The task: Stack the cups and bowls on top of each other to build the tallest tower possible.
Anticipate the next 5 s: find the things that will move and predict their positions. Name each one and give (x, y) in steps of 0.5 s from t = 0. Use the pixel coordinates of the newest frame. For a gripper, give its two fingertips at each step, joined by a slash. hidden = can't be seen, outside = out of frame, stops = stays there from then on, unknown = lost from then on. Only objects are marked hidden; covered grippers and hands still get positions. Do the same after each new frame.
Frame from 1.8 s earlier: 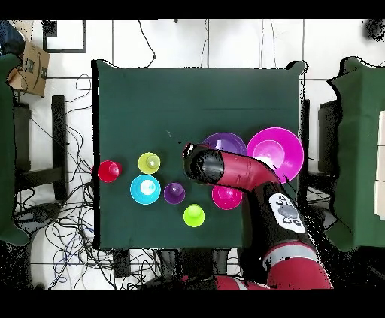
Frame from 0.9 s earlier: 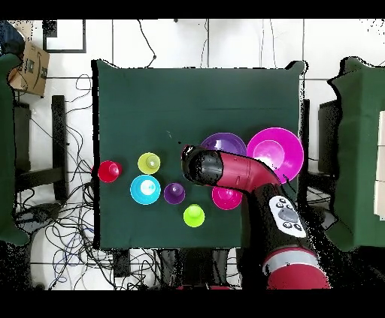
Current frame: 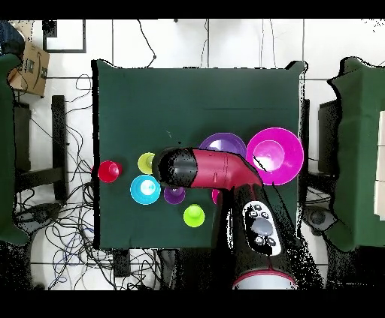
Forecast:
gripper: (176, 158)/(189, 160) (177, 158)/(190, 161) (179, 161)/(191, 164) (179, 162)/(191, 165) (178, 164)/(190, 167) (178, 164)/(190, 167) (178, 165)/(190, 167) (178, 165)/(191, 168) (181, 172)/(193, 175) (182, 183)/(194, 185) (184, 189)/(196, 192)

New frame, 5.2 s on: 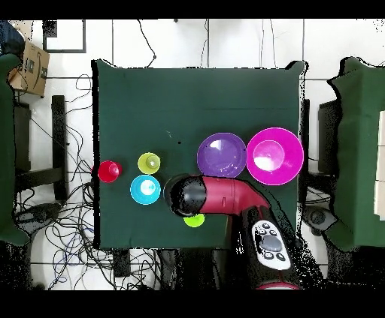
gripper: (186, 189)/(198, 192) (193, 192)/(206, 195) (195, 192)/(207, 195) (192, 190)/(204, 192) (191, 192)/(202, 194) (190, 197)/(201, 198) (195, 195)/(206, 197) (197, 197)/(208, 199) (196, 202)/(207, 204) (198, 203)/(209, 205) (200, 202)/(211, 203)

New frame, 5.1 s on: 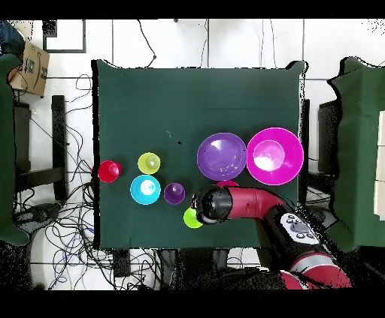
gripper: (200, 201)/(211, 203) (203, 199)/(214, 200) (204, 195)/(215, 197) (208, 193)/(219, 195) (215, 196)/(226, 197) (215, 201)/(226, 202) (209, 208)/(220, 208) (210, 209)/(221, 209) (211, 209)/(221, 209) (211, 209)/(221, 209) (213, 202)/(224, 202)

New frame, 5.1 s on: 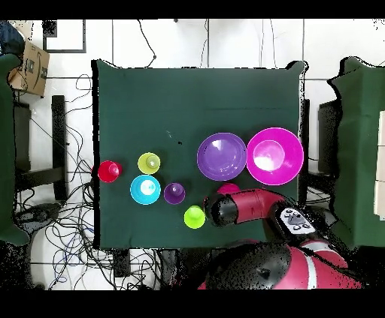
gripper: (213, 201)/(224, 200) (214, 201)/(224, 200) (221, 193)/(221, 193) (228, 186)/(228, 186) (233, 191)/(233, 191) (241, 204)/(241, 204) (242, 206)/(242, 206) (240, 204)/(241, 204) (233, 198)/(244, 199) (232, 196)/(243, 196) (223, 198)/(235, 199)

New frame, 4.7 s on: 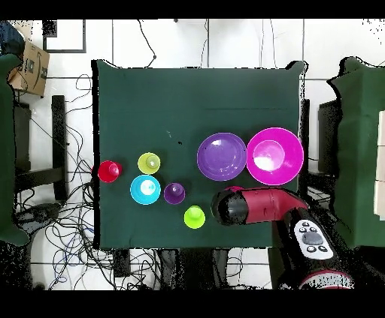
gripper: (227, 197)/(239, 198) (219, 195)/(230, 196) (211, 192)/(223, 193) (203, 197)/(214, 197) (197, 203)/(208, 202) (198, 200)/(209, 199) (198, 193)/(210, 192) (201, 187)/(212, 185) (208, 182)/(220, 180) (215, 180)/(226, 178) (219, 182)/(231, 179)

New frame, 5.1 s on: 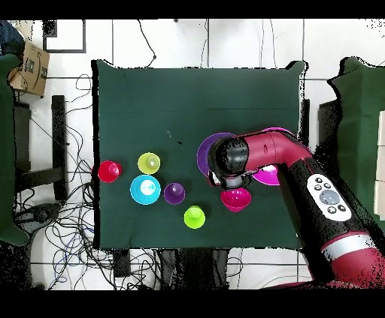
gripper: (220, 183)/(231, 180) (219, 189)/(230, 186) (216, 193)/(226, 191) (218, 199)/(229, 196) (229, 202)/(241, 199) (237, 207)/(248, 205) (235, 218)/(246, 216) (228, 230)/(238, 228) (226, 235)/(236, 232) (225, 229)/(236, 227) (218, 224)/(229, 221)

